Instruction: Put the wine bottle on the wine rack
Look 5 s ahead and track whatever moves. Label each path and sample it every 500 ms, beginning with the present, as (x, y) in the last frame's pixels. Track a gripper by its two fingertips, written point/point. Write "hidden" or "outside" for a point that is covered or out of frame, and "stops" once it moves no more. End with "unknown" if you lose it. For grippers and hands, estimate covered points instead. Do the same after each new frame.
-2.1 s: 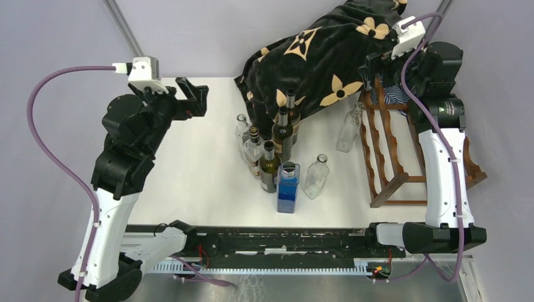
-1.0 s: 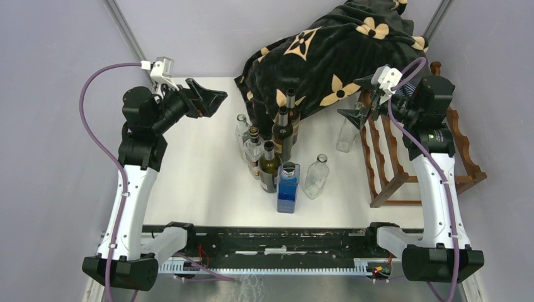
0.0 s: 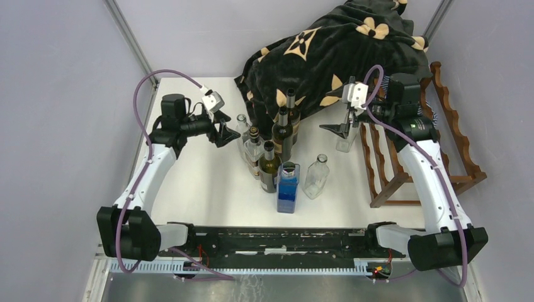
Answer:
clear round glass bottle: (244, 138) (244, 138) (236, 133) (199, 117) (169, 111) stops
robot's left gripper: (231, 120)/(240, 135) (243, 120)/(248, 129) (240, 117)/(243, 121) (190, 96)/(196, 98) (161, 91)/(167, 91) (152, 92)/(163, 91) (140, 93)/(161, 88) (178, 101)/(197, 100) (231, 129)/(242, 148) (239, 131)/(248, 150) (251, 132)/(257, 146)
robot's right gripper: (320, 124)/(326, 94) (316, 126)/(321, 97) (316, 126)/(320, 97) (314, 125)/(319, 96) (312, 125)/(316, 96) (312, 125)/(315, 96) (311, 125)/(315, 96) (313, 126)/(320, 97) (320, 126)/(328, 99) (316, 121)/(322, 94) (313, 130)/(318, 103)

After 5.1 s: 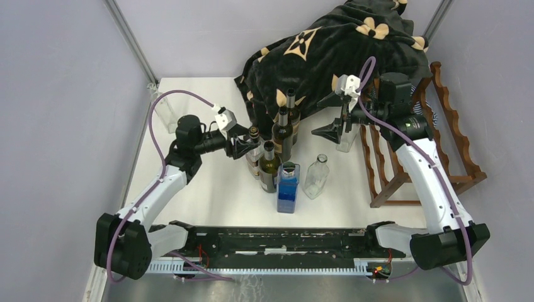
clear labelled liquor bottle: (255, 154) (255, 154) (243, 151) (214, 124) (197, 110) (193, 108) stops
green wine bottle: (270, 169) (270, 169) (270, 169) (270, 169) (270, 169) (270, 169) (270, 169) (270, 169) (270, 169) (256, 166) (232, 141)
robot's left gripper: (251, 132)/(257, 145) (259, 132)/(262, 139) (247, 128)/(251, 133) (201, 94)/(207, 96) (184, 84)/(191, 84) (172, 77)/(194, 78) (205, 97)/(222, 105) (256, 138)/(264, 161) (271, 144)/(278, 162) (269, 147)/(271, 153) (216, 110)/(222, 112)
robot's right gripper: (312, 130)/(318, 104) (311, 134)/(316, 108) (311, 136)/(316, 110) (311, 137)/(316, 111) (311, 138)/(315, 111) (311, 139)/(315, 113) (316, 154)/(314, 124) (319, 165)/(315, 135) (318, 168)/(314, 138) stops

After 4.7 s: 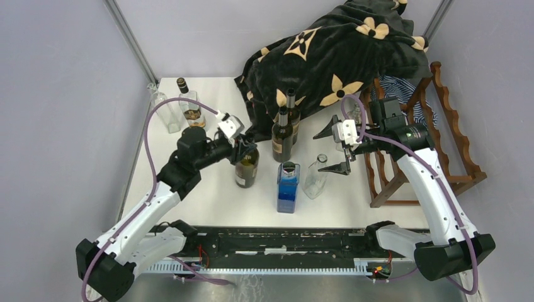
green wine bottle: (246, 164) (221, 125) (220, 117) (219, 113) stops
blue square bottle: (288, 188) (288, 188) (288, 188) (288, 188) (288, 188) (288, 188) (287, 187) (272, 182) (209, 147) (162, 142) (160, 140)
robot's left gripper: (251, 138)/(255, 143) (217, 98)/(223, 100) (211, 86)/(219, 87) (198, 72)/(219, 75) (256, 137)/(263, 162) (281, 158)/(283, 185) (289, 165)/(290, 189) (276, 165)/(278, 183) (200, 125)/(216, 131) (141, 127)/(158, 121) (138, 130)/(155, 122)

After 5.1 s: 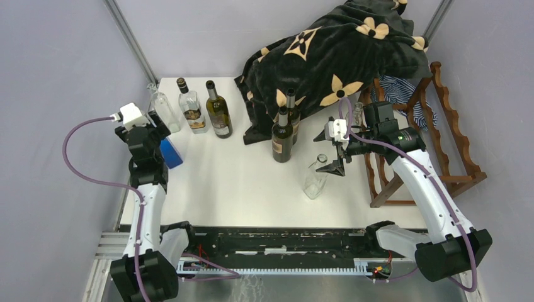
clear square glass bottle: (316, 177) (316, 177) (316, 177) (316, 177) (316, 177) (315, 177) (290, 166) (222, 139) (199, 134) stops
robot's left gripper: (136, 130)/(156, 119) (132, 123)/(156, 111) (152, 102)/(177, 97) (247, 126)/(259, 139) (305, 156)/(323, 175) (320, 155)/(327, 161) (300, 149)/(307, 155) (208, 111)/(217, 112) (186, 113)/(194, 112) (185, 116)/(193, 115) (178, 108)/(197, 106)
robot's right gripper: (316, 169)/(314, 141) (316, 170)/(314, 141) (314, 158)/(314, 129) (323, 111)/(342, 88) (332, 110)/(353, 91) (331, 112)/(352, 94) (331, 114)/(350, 95) (327, 117)/(344, 97) (324, 120)/(340, 100) stops

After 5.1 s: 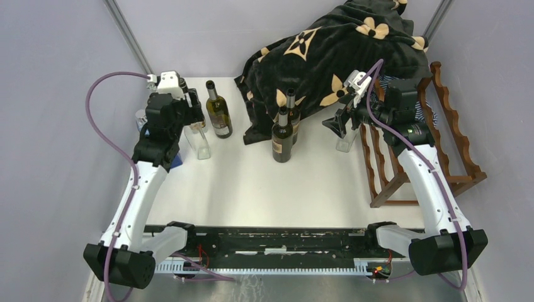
tall clear glass bottle: (350, 129) (350, 129) (350, 129) (350, 129) (350, 129) (350, 129) (349, 129) (348, 130) (344, 131) (338, 133) (330, 135)
wooden wine rack: (416, 140) (416, 140) (416, 140) (416, 140) (417, 140) (421, 141) (421, 141) (417, 142) (408, 142) (398, 142) (390, 142)
black flower-patterned blanket: (328, 67) (328, 67) (328, 67) (328, 67) (328, 67) (327, 67) (325, 67) (323, 68) (321, 68) (318, 68) (315, 68)
robot's left gripper: (176, 106)/(199, 103) (215, 102)/(234, 108) (261, 131)/(274, 144) (265, 138)/(277, 151) stops
robot's right gripper: (324, 121)/(339, 100) (342, 107)/(363, 89) (348, 110)/(367, 96) (360, 93)/(382, 80) (371, 93)/(390, 84) (377, 98)/(381, 96) (377, 106)/(380, 105) (371, 109)/(375, 107) (362, 110)/(366, 107) (351, 110)/(355, 108) (339, 112)/(350, 104)

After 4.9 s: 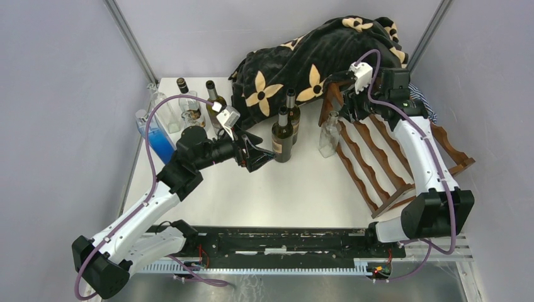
tall clear glass bottle: (330, 135) (330, 135) (330, 135) (330, 135) (328, 137) (320, 157) (312, 176) (308, 176) (295, 172) (272, 163) (275, 161)
robot's left gripper: (263, 140)/(275, 153) (263, 140)/(275, 153) (265, 145)/(277, 159) (264, 146)/(275, 161) (271, 157)/(280, 174) (293, 168)/(304, 193) (299, 163)/(313, 185) (307, 165)/(315, 175) (290, 166)/(299, 177) (264, 154)/(272, 158) (271, 156)/(281, 155)
robot's right gripper: (339, 113)/(349, 105) (344, 105)/(356, 92) (335, 125)/(340, 98) (333, 117)/(335, 103) (329, 120)/(330, 112) (323, 136)/(324, 127) (314, 158)/(314, 149) (311, 158)/(310, 148) (310, 167)/(308, 139) (304, 179)/(302, 152) (289, 180)/(288, 153)

